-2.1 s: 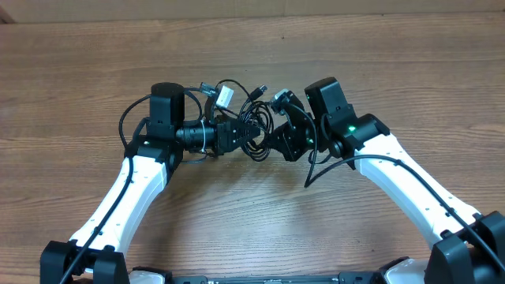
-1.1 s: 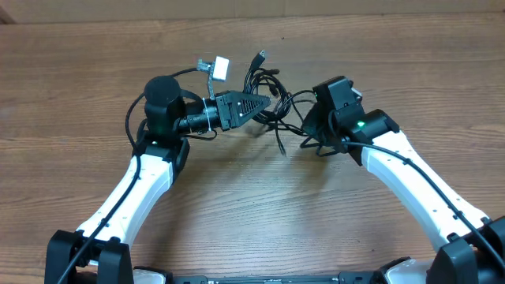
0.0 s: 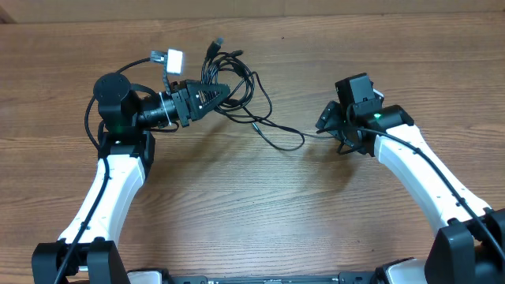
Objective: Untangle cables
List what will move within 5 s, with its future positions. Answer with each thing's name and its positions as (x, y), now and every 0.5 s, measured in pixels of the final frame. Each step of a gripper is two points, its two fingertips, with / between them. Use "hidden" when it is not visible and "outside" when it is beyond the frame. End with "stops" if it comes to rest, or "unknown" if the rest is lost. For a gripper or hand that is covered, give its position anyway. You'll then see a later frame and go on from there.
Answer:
black cable with white-tipped USB plug: (240, 95) (246, 99) (255, 97) (258, 96) (255, 101) (244, 96) (240, 97) (240, 101) (240, 104) (241, 112) (244, 123)
black cable with black plugs: (246, 99) (252, 106) (261, 104) (265, 104) (264, 111) (254, 104) (249, 105) (249, 112) (249, 117) (250, 123) (252, 130)
black cable with silver plugs: (251, 107) (252, 110) (260, 112) (263, 114) (260, 120) (258, 120) (255, 124) (251, 131) (247, 133) (250, 137) (256, 145)
robot's left gripper: (228, 90)/(228, 90) (230, 99)/(230, 99) (244, 95)/(244, 96) (243, 98)/(243, 99) (240, 89)/(240, 89) (230, 83)/(230, 83) (229, 86)/(229, 86) stops
robot's right gripper: (325, 119)/(353, 135) (279, 102)/(307, 105) (278, 96)/(311, 100) (339, 100)/(370, 118) (323, 103)/(357, 115) (285, 124)/(299, 108) (250, 128)/(264, 102) (248, 125)/(251, 119) (252, 142)/(252, 142) (244, 130)/(251, 118) (238, 132)/(238, 131)

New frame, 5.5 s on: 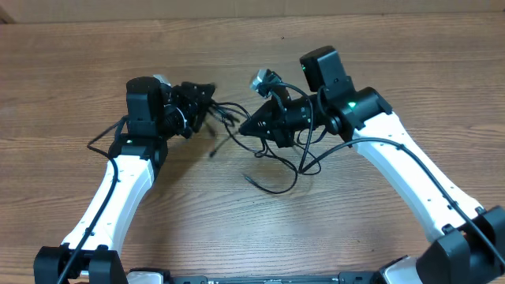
black cable with white-tipped USB plug: (246, 134) (254, 128) (264, 114) (262, 113) (288, 100) (316, 88) (395, 103) (402, 109) (390, 108) (339, 104) (318, 105)
black cable with black plugs: (254, 137) (259, 131) (267, 120) (270, 119) (301, 107) (341, 92) (388, 115) (388, 118) (368, 115) (328, 107) (308, 108)
black cable with silver plugs: (262, 153) (276, 150) (276, 139) (272, 138) (281, 125) (303, 117) (341, 120) (350, 118) (337, 122) (311, 127) (302, 128)
robot's left gripper: (206, 105)/(212, 87) (207, 128)/(224, 103) (218, 140)/(235, 116) (248, 109)/(248, 109) (252, 114)/(252, 114) (247, 99)/(247, 99) (194, 72)/(196, 71) (237, 91)/(248, 86) (239, 101)/(262, 97) (237, 99)/(263, 99) (246, 100)/(265, 101)
robot's right gripper: (242, 128)/(242, 128) (247, 106)/(247, 106) (252, 94)/(252, 94) (254, 106)/(254, 106) (405, 70)/(405, 70) (446, 70)/(447, 70) (463, 67)/(477, 76) (375, 76)/(391, 90) (355, 106)/(356, 108) (315, 82)/(315, 82) (299, 81)/(299, 81)

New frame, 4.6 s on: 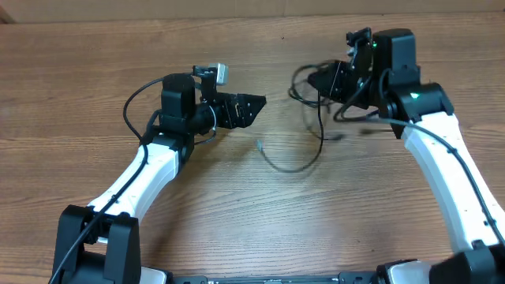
black cable with white-tipped USB plug: (328, 103) (316, 106) (308, 106) (306, 107) (303, 109) (305, 106) (311, 99) (311, 105) (314, 107) (312, 107) (329, 100)
black cable with black plugs: (320, 106) (305, 109) (298, 110) (296, 112) (294, 113) (293, 107) (297, 101) (297, 107) (301, 109) (307, 110) (331, 107)
black cable with silver plugs: (306, 128) (301, 128) (297, 129) (296, 133) (295, 137) (310, 143) (322, 146) (323, 149) (324, 152) (327, 152) (348, 155)
robot's left gripper: (240, 99)/(265, 100) (250, 102)/(268, 102) (255, 94)/(267, 91) (248, 81)/(258, 81) (264, 107)/(277, 106) (252, 121)/(259, 120) (250, 101)/(250, 101) (267, 110)/(267, 110) (272, 114)/(272, 114) (273, 114)/(273, 114) (205, 69)/(205, 69)
robot's right gripper: (310, 79)/(310, 79) (297, 80)/(297, 80) (294, 81)/(294, 81) (296, 81)/(296, 81) (297, 81)/(297, 81) (369, 47)/(369, 47) (363, 77)/(374, 79) (297, 99)/(303, 95) (279, 101)/(287, 98) (278, 103)/(279, 103) (336, 110)/(336, 110)

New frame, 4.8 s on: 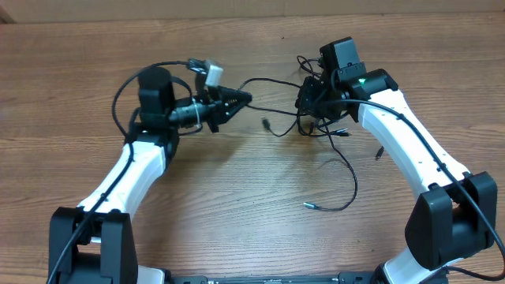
black cable with white-tipped USB plug: (306, 104) (363, 95) (322, 111) (303, 118) (303, 118) (303, 118) (303, 118) (300, 116) (296, 110) (286, 103) (278, 97)
black cable with black plugs: (312, 109) (360, 104) (318, 116) (298, 121) (298, 121) (298, 121) (298, 121) (296, 123) (298, 126) stops
black cable with silver plugs: (330, 151) (376, 161) (343, 146) (328, 139) (328, 139) (328, 139) (328, 139) (327, 138) (329, 139) stops
robot's left gripper: (249, 96)/(249, 96) (138, 55)/(138, 55) (190, 64)/(192, 67) (205, 66)/(215, 79) (235, 99)/(253, 97) (255, 115)/(276, 119) (268, 121)/(268, 122) (259, 90)/(260, 90) (269, 65)/(269, 65) (267, 44)/(267, 44) (253, 40)/(253, 40)
robot's right gripper: (302, 105)/(302, 105) (367, 103)/(367, 103) (294, 89)/(296, 88) (288, 78)/(303, 73) (314, 47)/(339, 51) (326, 54)/(356, 63) (328, 56)/(358, 65) (326, 81)/(356, 93) (297, 100)/(326, 109) (266, 88)/(295, 99) (253, 80)/(280, 99)

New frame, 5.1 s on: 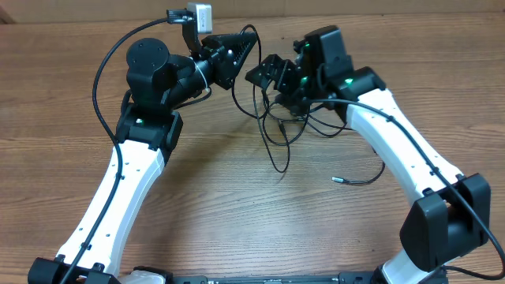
black cable with white-tipped USB plug: (276, 96) (282, 76) (382, 76) (347, 81) (344, 88) (332, 87) (273, 67) (240, 64) (189, 85) (133, 113) (96, 107)
black cable with black plugs: (298, 128) (303, 126) (353, 125) (337, 131) (335, 133) (332, 130) (320, 121) (318, 120) (315, 117) (313, 113) (312, 112)
black cable with silver plugs: (331, 136) (338, 137) (376, 140) (366, 144) (365, 144) (360, 141) (344, 133) stops
robot's left gripper: (253, 37)/(253, 37) (231, 25)/(231, 25) (150, 19)/(150, 19) (203, 59)/(228, 66) (263, 60)/(288, 72) (292, 80)/(292, 80) (239, 39)/(239, 39) (191, 35)/(191, 35) (170, 38)/(170, 38) (124, 46)/(125, 46) outside
robot's right gripper: (248, 78)/(274, 97) (306, 91)/(307, 92) (394, 93)/(395, 95) (339, 83)/(340, 84) (321, 86)/(323, 87) (323, 90)/(327, 92) (336, 90)/(364, 100) (282, 81)/(304, 91) (252, 78)/(270, 111) (289, 64)/(301, 97) (305, 95)/(331, 118)

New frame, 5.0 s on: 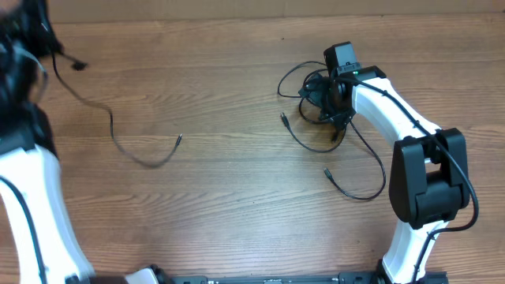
black cable with white-tipped USB plug: (96, 107) (33, 21) (38, 69) (44, 80) (47, 87) stops
black cable with black plugs: (312, 112) (312, 112) (312, 112) (312, 114) (312, 115) (312, 114) (312, 114) (265, 90) (217, 66) (169, 43) (153, 50)
black cable with silver plugs: (342, 133) (342, 133) (342, 133) (342, 133) (342, 132) (341, 131) (341, 131) (330, 130) (319, 129) (308, 128) (308, 128)
robot's left gripper: outside outside (34, 60)/(34, 60) (30, 75)/(37, 41) outside/(7, 3) (134, 33)/(161, 7) (278, 85)/(312, 61) (309, 110)/(310, 110) outside outside (122, 2)/(122, 2)
robot's right gripper: (305, 95)/(331, 118) (305, 100)/(331, 122) (305, 102)/(332, 124) (306, 107)/(333, 129) (306, 100)/(330, 120) (322, 73)/(351, 97) (413, 66)/(437, 103) (412, 68)/(440, 102) (410, 74)/(439, 106) (407, 75)/(437, 107) (404, 74)/(433, 105)

